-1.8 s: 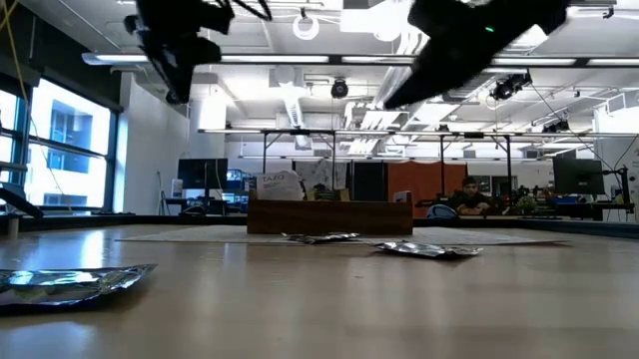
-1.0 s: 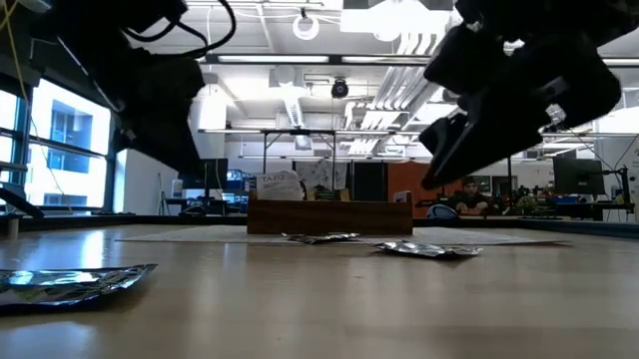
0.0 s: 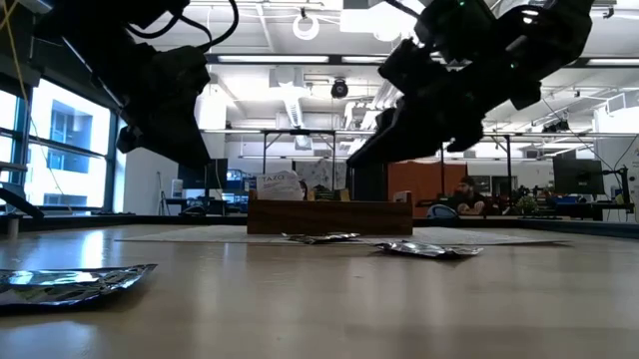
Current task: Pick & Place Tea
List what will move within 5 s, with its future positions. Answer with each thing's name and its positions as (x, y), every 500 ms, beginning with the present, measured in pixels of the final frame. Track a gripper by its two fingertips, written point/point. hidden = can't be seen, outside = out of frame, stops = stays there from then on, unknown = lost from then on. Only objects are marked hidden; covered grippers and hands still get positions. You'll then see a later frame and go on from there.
silver foil tea packet: (427, 249) (427, 249) (430, 249) (446, 249) (458, 250) (455, 249) (440, 208) (397, 132) (379, 156) (378, 167) (377, 179)
robot's left gripper: (203, 167)/(209, 161) (203, 167)/(209, 161) (203, 167)/(209, 161) (217, 156)/(224, 150) stops
robot's right gripper: (353, 164)/(348, 164) (333, 203)/(327, 203) (411, 225)/(391, 227) (444, 203)/(433, 209) (492, 218)/(489, 221) (490, 263)/(492, 260) (473, 240)/(472, 240) (399, 120)/(399, 120) (374, 141)/(374, 141) (366, 165)/(366, 165) (370, 171)/(368, 170)

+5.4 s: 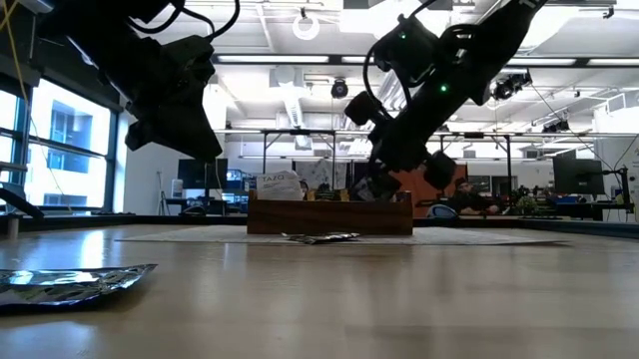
silver foil tea packet: (321, 237) (321, 237) (321, 237) (321, 237) (321, 237) (321, 237) (327, 237) (318, 236) (334, 237) stops
robot's right gripper: (375, 174)/(369, 169) (366, 166)/(361, 160) (372, 158)/(370, 152) (350, 118)/(347, 121) (327, 174)/(321, 173) (306, 224)/(298, 221) (323, 230)/(315, 230) (327, 250)/(323, 249) (321, 170)/(321, 170) (313, 222)/(306, 217) (320, 247)/(312, 245)

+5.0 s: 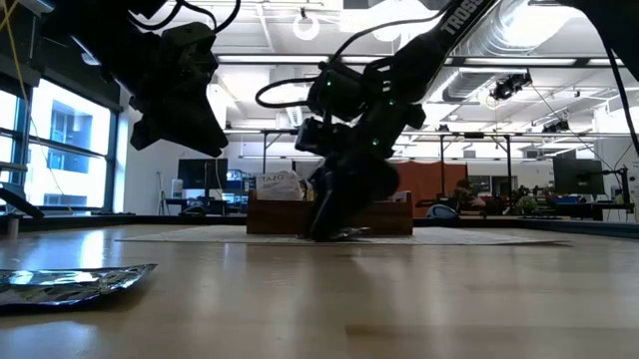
silver foil tea packet: (333, 234) (356, 239) (362, 240) (362, 240) (355, 231) (360, 228) (370, 233) (375, 237) (380, 241) (374, 239) (368, 237)
robot's right gripper: (320, 247)/(312, 245) (320, 218)/(320, 218) (342, 143)/(341, 143) (348, 225)/(327, 220) (361, 263)/(340, 260) (337, 264)/(335, 264) (317, 208)/(317, 208) (340, 212)/(331, 210) (368, 225)/(342, 221) (373, 251)/(346, 245) (369, 265)/(367, 265)

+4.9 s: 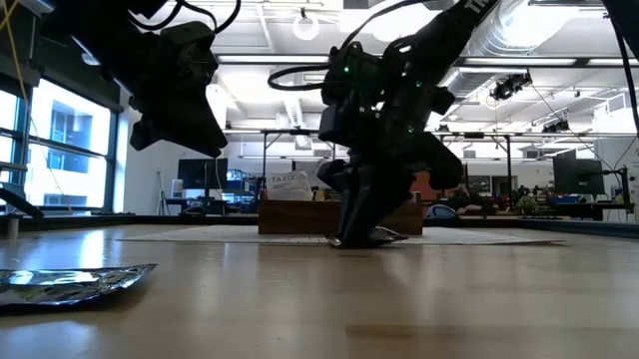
silver foil tea packet: (366, 237) (372, 205) (377, 127) (379, 167) (372, 190) (360, 204) (358, 226) (357, 235) stops
robot's left gripper: (220, 152)/(226, 143) (220, 152)/(226, 143) (220, 151)/(226, 143) (224, 149)/(230, 141) (226, 147)/(232, 138) (227, 146)/(233, 138) (228, 145)/(234, 136) (231, 143)/(236, 136) (232, 142)/(238, 135) (233, 149)/(240, 142) (269, 204)/(280, 193)
robot's right gripper: (372, 266)/(366, 265) (339, 184)/(338, 184) (368, 127)/(368, 127) (372, 172)/(372, 172) (378, 184)/(380, 185) (371, 181)/(379, 184) (344, 154)/(345, 160) (363, 210)/(367, 211) (377, 243)/(377, 243) (377, 235)/(377, 235) (379, 234)/(379, 234)

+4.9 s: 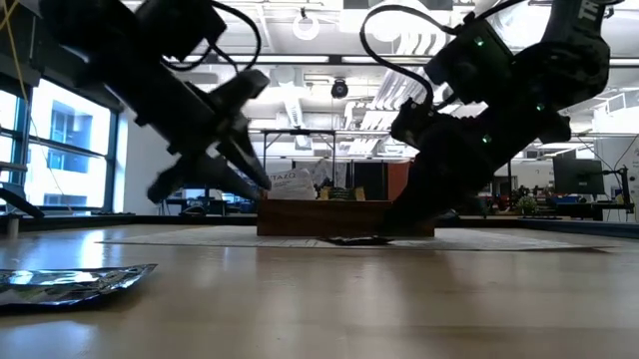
robot's left gripper: (259, 196)/(270, 186) (311, 227)/(323, 217) (323, 229)/(335, 218) (325, 233)/(338, 222) (332, 225)/(344, 214) (324, 234)/(336, 223) (325, 240)/(337, 229) (328, 244)/(341, 233) (322, 232)/(336, 224) (303, 236)/(319, 229) (304, 235)/(320, 228)
robot's right gripper: (374, 228)/(375, 229) (380, 235)/(380, 235) (383, 237)/(383, 237) (382, 237)/(382, 237) (375, 227)/(375, 227) (403, 233)/(403, 233) (381, 241)/(381, 241) (382, 244)/(382, 244) stops

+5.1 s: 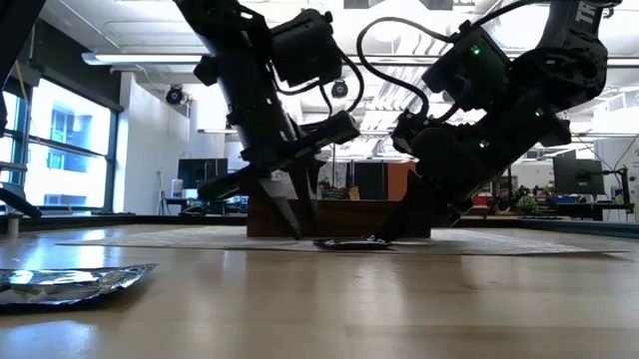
silver foil tea packet: (352, 243) (387, 242) (387, 240) (386, 217) (384, 193) (382, 187) (380, 193) (377, 199) stops
robot's left gripper: (300, 237)/(316, 230) (341, 248)/(357, 238) (349, 245)/(350, 244) (342, 175)/(342, 175) (381, 139)/(381, 139) (378, 178)/(378, 178) (370, 177)/(379, 179) (310, 95)/(321, 94) (173, 64)/(183, 59) (73, 133)/(59, 119) (91, 140)/(50, 90)
robot's right gripper: (385, 247)/(385, 247) (383, 245)/(383, 245) (386, 248)/(386, 248) (391, 171)/(391, 171) (483, 166)/(483, 166) (485, 167)/(485, 167) (481, 165)/(481, 165) (475, 160)/(475, 160) (422, 109)/(422, 110) (316, 115)/(316, 115) (234, 165)/(234, 165)

